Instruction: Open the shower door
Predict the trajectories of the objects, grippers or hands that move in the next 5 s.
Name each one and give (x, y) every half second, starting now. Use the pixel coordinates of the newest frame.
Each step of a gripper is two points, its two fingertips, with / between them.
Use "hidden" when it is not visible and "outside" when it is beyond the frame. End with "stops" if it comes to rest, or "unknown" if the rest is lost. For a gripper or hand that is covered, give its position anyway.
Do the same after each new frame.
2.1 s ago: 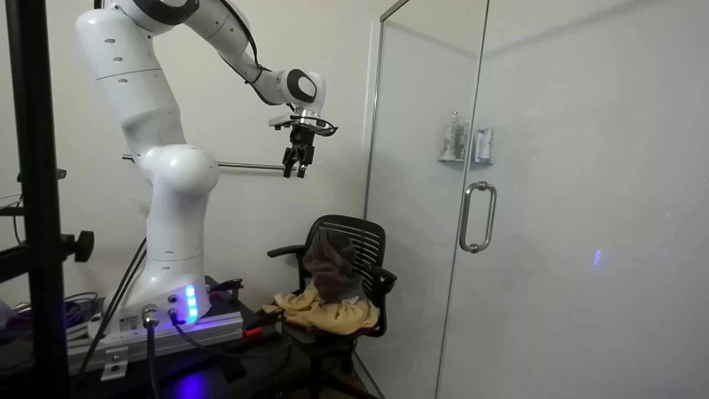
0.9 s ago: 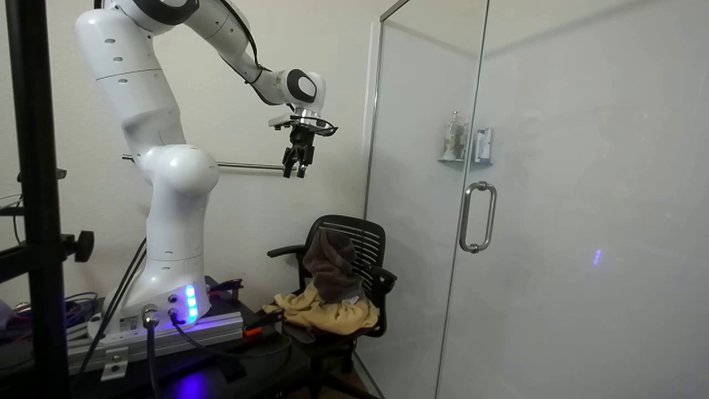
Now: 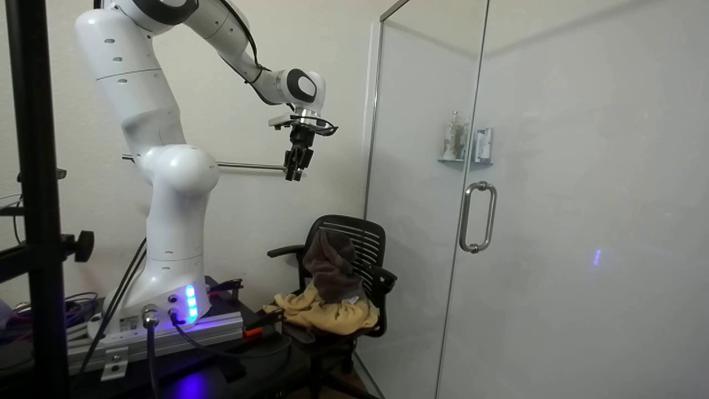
gripper: (298, 180)/(290, 180) (294, 181)/(293, 181) (301, 179)/(297, 180) (344, 162)/(337, 167) (355, 164)/(350, 168) (400, 167)/(389, 175) (418, 162)/(404, 171) (439, 156)/(422, 168) (462, 170)/(441, 176) (465, 167)/(447, 175) (460, 181)/(440, 184)

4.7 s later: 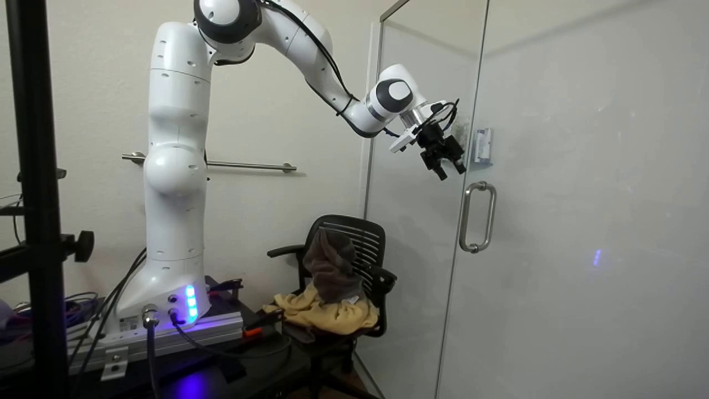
glass shower door: (585, 206) (585, 206) (585, 206) (585, 206) (585, 206) (585, 206) (584, 206) (582, 206) (576, 206) (570, 205) (563, 205)
gripper: (463, 172)/(445, 179) (464, 183)/(444, 185) (471, 186)/(452, 186) (484, 193)/(464, 193) (485, 198)/(470, 198) (477, 199)/(473, 199) (476, 199)/(472, 199) (473, 197)/(471, 199) (457, 194)/(456, 198) (448, 193)/(447, 197) (439, 194)/(438, 199)

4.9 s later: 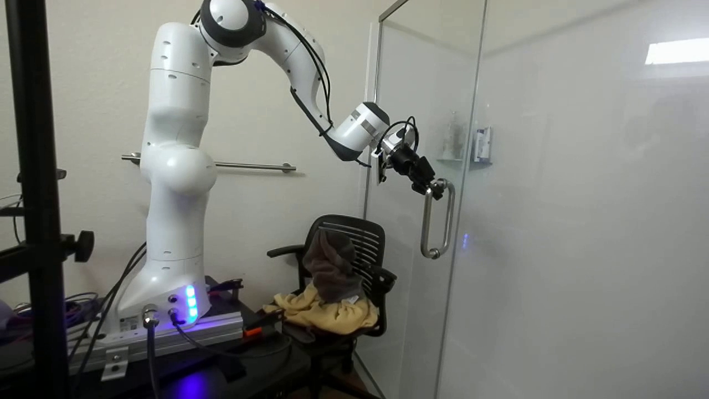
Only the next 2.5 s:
gripper: (441, 194)/(439, 198) (433, 195)/(430, 200) (429, 195)/(427, 200) (430, 195)/(427, 200) (436, 181)/(425, 191) (418, 186)/(399, 192)

